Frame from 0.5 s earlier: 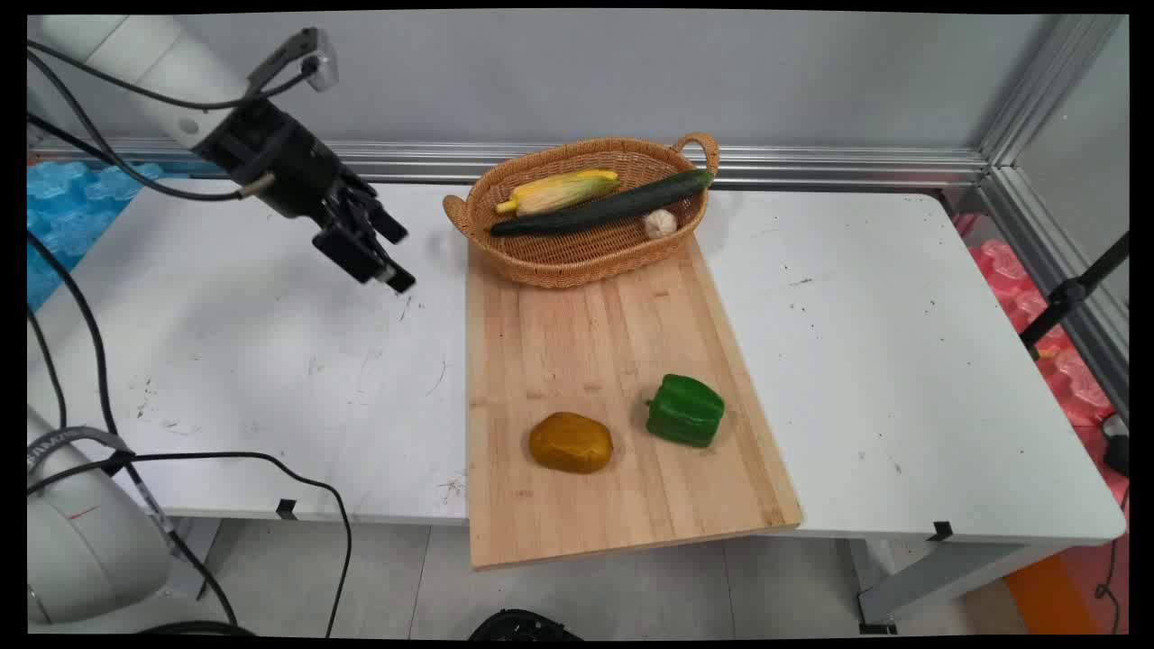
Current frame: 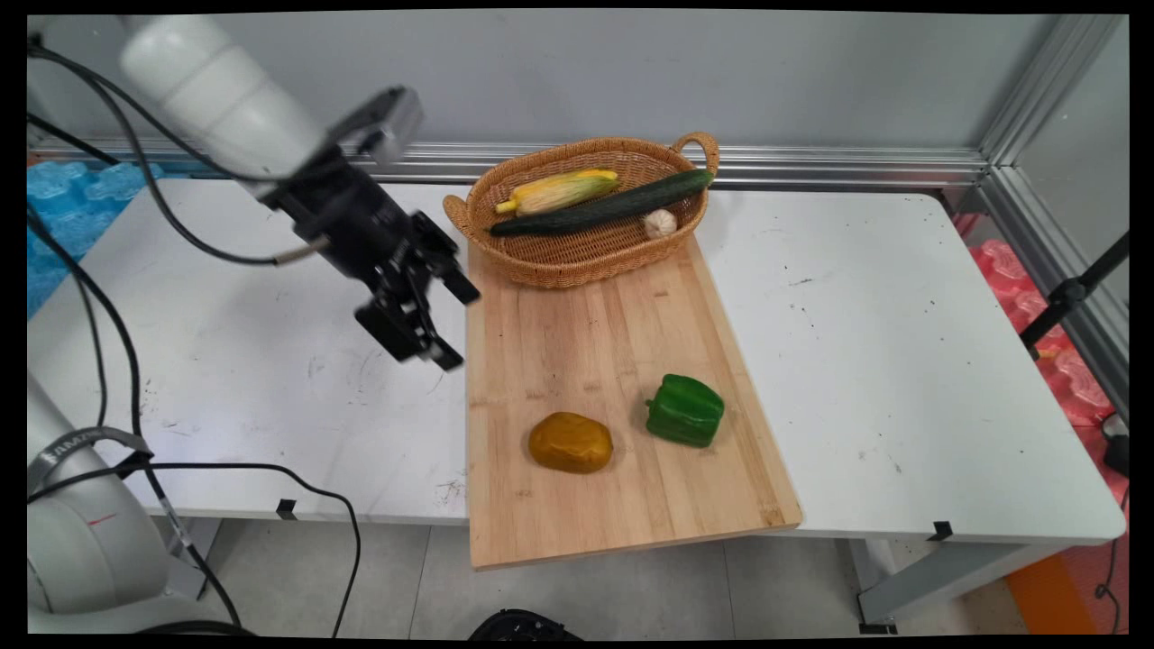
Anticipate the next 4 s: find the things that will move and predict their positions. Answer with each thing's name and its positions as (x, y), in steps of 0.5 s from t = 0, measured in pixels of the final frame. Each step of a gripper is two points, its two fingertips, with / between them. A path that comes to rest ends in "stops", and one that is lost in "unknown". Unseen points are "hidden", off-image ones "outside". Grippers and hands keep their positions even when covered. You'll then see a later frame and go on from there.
brown potato: (570, 442) (570, 442) (570, 442) (573, 429) (578, 407) (584, 385) (576, 277) (571, 202) (582, 169)
black gripper: (454, 364)/(472, 297) (495, 406)/(518, 339) (535, 448)/(564, 380) (558, 451)/(586, 389) (569, 428)/(591, 375) (580, 405)/(596, 361) (581, 291)/(584, 252) (579, 212)/(574, 177) (593, 177)/(586, 150)

